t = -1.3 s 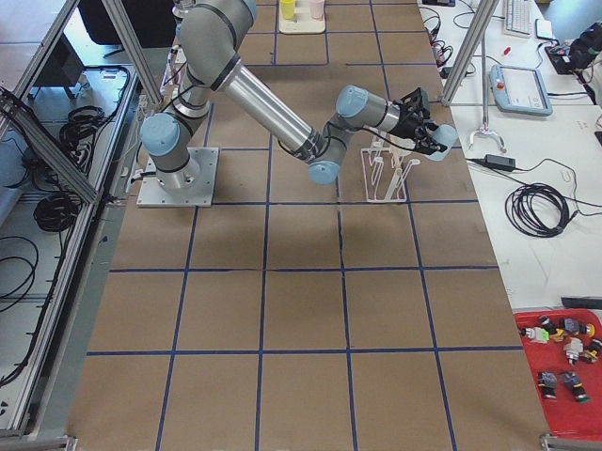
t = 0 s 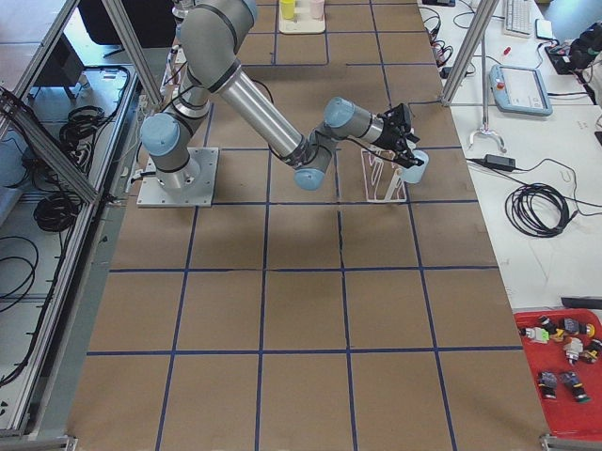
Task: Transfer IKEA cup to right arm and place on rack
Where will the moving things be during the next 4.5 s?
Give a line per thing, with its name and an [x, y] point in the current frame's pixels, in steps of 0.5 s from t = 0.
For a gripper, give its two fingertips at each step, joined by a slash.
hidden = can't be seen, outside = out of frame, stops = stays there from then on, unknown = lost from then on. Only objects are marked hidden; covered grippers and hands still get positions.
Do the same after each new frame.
robot's right gripper: [420, 142]/[423, 163] [419, 134]/[422, 158] [408, 116]/[411, 140] [370, 102]/[372, 125] [336, 82]/[339, 103] [323, 69]/[323, 89] [314, 59]/[312, 78] [311, 54]/[309, 72] stops

